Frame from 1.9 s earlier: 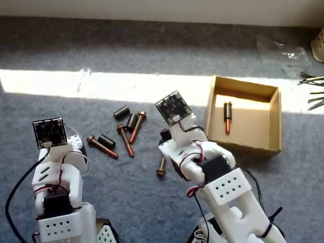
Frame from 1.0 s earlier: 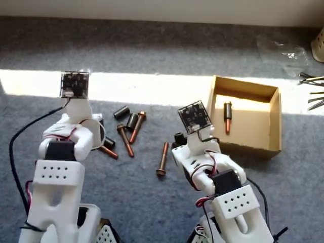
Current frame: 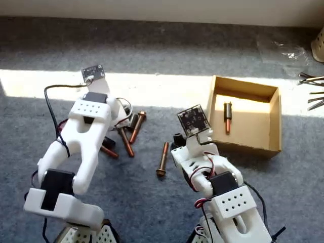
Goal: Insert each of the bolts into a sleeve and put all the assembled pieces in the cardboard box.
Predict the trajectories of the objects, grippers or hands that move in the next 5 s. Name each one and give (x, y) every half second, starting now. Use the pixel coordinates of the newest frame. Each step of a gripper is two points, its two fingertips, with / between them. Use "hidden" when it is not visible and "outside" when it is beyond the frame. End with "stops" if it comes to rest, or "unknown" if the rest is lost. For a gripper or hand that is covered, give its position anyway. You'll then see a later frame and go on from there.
black cylindrical sleeve: (179, 140) (179, 140) (179, 140) (179, 140) (179, 140) (178, 139) (174, 137) (160, 130) (153, 125) (150, 133) (150, 131)
copper-coloured bolt: (126, 140) (126, 140) (126, 140) (126, 140) (126, 140) (119, 138) (107, 133) (105, 130) (103, 130) (99, 127) (91, 117)
left gripper: (111, 138)/(120, 134) (113, 139)/(123, 134) (115, 139)/(126, 135) (118, 139)/(128, 135) (120, 137)/(129, 135) (115, 132)/(123, 132) (104, 125)/(112, 127) (101, 123)/(109, 125) (99, 122)/(107, 124) (94, 119)/(103, 120) (85, 108)/(95, 109)
right gripper: (173, 145)/(184, 140) (173, 145)/(184, 140) (173, 145)/(184, 140) (173, 145)/(184, 140) (173, 145)/(184, 140) (173, 143)/(184, 138) (168, 141)/(179, 135) (154, 133)/(166, 126) (147, 128)/(159, 121) (144, 135)/(155, 128) (145, 133)/(156, 126)

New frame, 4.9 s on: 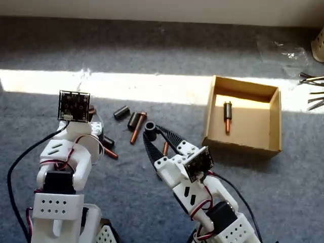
copper-coloured bolt: (93, 121) (85, 97) (99, 84) (112, 77) (128, 95) (143, 107) (148, 110) (149, 110) (149, 112) (150, 116) (150, 119)
copper bolt with black sleeve: (228, 116) (228, 116) (228, 116) (228, 116) (228, 116) (228, 116) (225, 116) (219, 116) (216, 116) stops
left gripper: (87, 113)/(96, 113) (78, 89)/(90, 89) (92, 75)/(106, 74) (105, 69)/(121, 67) (121, 87)/(136, 85) (137, 99)/(151, 99) (142, 101)/(156, 102) (143, 101)/(157, 103) (144, 104)/(157, 105) (145, 108)/(157, 109) (145, 110)/(158, 112)

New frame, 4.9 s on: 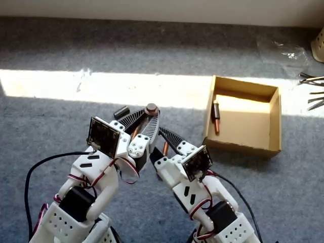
black cylindrical sleeve: hidden hidden hidden hidden hidden hidden (153, 136) (170, 131) (198, 124) hidden hidden
copper-coloured bolt: (151, 119) (147, 117) (147, 120) (149, 125) (151, 129) (152, 132) (153, 136) (170, 133) (198, 125) hidden hidden
left gripper: (146, 110)/(158, 112) (142, 109)/(155, 110) (142, 112)/(154, 113) (142, 114)/(157, 117) (134, 114)/(148, 117) (120, 112)/(129, 114) (105, 110)/(110, 110) (99, 112)/(102, 112) (98, 118)/(101, 118) (98, 120)/(101, 120) (98, 121)/(102, 121)
right gripper: (146, 135)/(158, 128) (145, 135)/(156, 128) (144, 136)/(156, 129) (146, 135)/(158, 129) (147, 135)/(159, 129) (147, 136)/(159, 129) (147, 136)/(159, 130) (164, 132)/(176, 127) (192, 125)/(205, 122) (213, 119)/(225, 117) (225, 115)/(235, 114)

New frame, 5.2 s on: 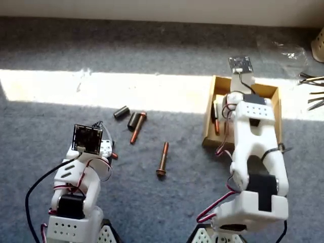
left gripper: (99, 122)/(102, 122) (99, 122)/(102, 122) (92, 122)/(95, 122) (86, 123)/(90, 123) (80, 126)/(84, 126) (39, 137)/(43, 136) (29, 142)/(33, 141) (31, 141)/(35, 140) (32, 141)/(35, 140) stops
right gripper: (223, 115)/(233, 114) (224, 112)/(233, 112) (223, 112)/(236, 111) (214, 94)/(226, 92) (168, 98)/(175, 95) (145, 118)/(151, 113) (121, 132)/(128, 125) (106, 131)/(113, 122) (99, 137)/(108, 127) (100, 144)/(109, 133) (101, 145)/(109, 135)

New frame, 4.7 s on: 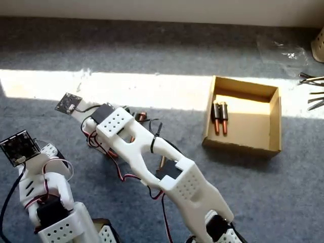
black cylindrical sleeve: hidden hidden hidden hidden hidden hidden (108, 71) (130, 78) (160, 110) (176, 117) (179, 124)
left gripper: (33, 140)/(36, 139) (34, 140)/(37, 139) (34, 139)/(38, 138) (36, 139)/(40, 138) (39, 139)/(43, 138) (43, 138)/(46, 137) (43, 138)/(46, 137) (43, 138)/(46, 137) (43, 138)/(46, 137) (55, 138)/(58, 137) (67, 137)/(70, 136)
right gripper: (100, 145)/(109, 134) (101, 145)/(109, 135) (101, 145)/(108, 136) (101, 137)/(107, 129) (100, 119)/(107, 111) (99, 101)/(106, 93) (103, 75)/(114, 66) (120, 86)/(137, 74) (150, 113)/(167, 101) (166, 117)/(182, 108) (169, 123)/(184, 115)

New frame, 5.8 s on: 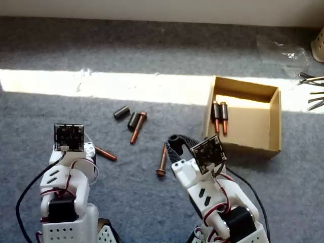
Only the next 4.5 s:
black cylindrical sleeve: (176, 145) (175, 147) (174, 147) (173, 146) (173, 146) (173, 146) (168, 150) (159, 146) (154, 139) (148, 141)
copper-coloured bolt: (100, 151) (100, 151) (100, 151) (100, 151) (99, 151) (97, 149) (93, 147) (92, 140) (101, 122) (96, 94)
left gripper: (80, 134)/(84, 134) (84, 134)/(88, 134) (84, 143)/(91, 140) (86, 150)/(96, 145) (89, 151)/(99, 144) (90, 146)/(98, 142) (88, 141)/(96, 140) (88, 133)/(96, 133) (97, 115)/(106, 115) (92, 86)/(102, 86)
right gripper: (168, 143)/(180, 137) (167, 145)/(180, 139) (166, 145)/(178, 139) (166, 145)/(178, 139) (166, 145)/(178, 139) (166, 145)/(178, 139) (160, 149)/(173, 142) (152, 145)/(164, 138) (146, 138)/(158, 131) (140, 140)/(153, 132)

